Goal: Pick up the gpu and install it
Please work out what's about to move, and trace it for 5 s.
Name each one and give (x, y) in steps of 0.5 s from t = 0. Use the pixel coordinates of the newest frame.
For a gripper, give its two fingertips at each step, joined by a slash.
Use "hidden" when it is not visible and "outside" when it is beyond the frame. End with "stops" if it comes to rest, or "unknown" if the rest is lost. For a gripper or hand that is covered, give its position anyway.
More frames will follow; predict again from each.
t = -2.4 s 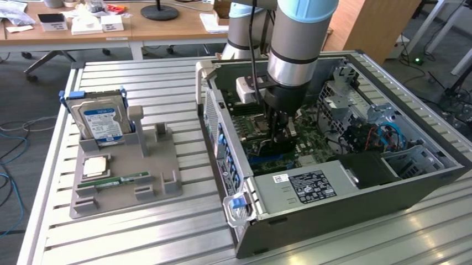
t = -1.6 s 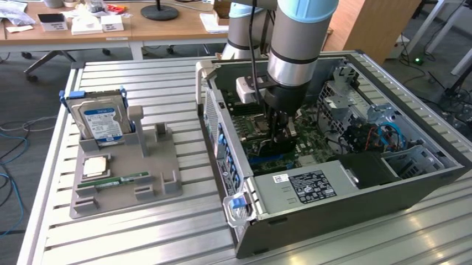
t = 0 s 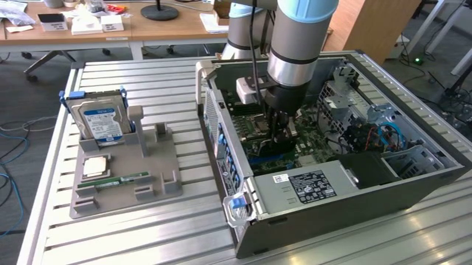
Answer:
gripper: (271, 140)/(274, 145) (271, 140)/(274, 145) (271, 140)/(274, 145) (271, 140)/(274, 145) (271, 140)/(274, 145) (270, 138)/(275, 146) (269, 134)/(277, 150) stops

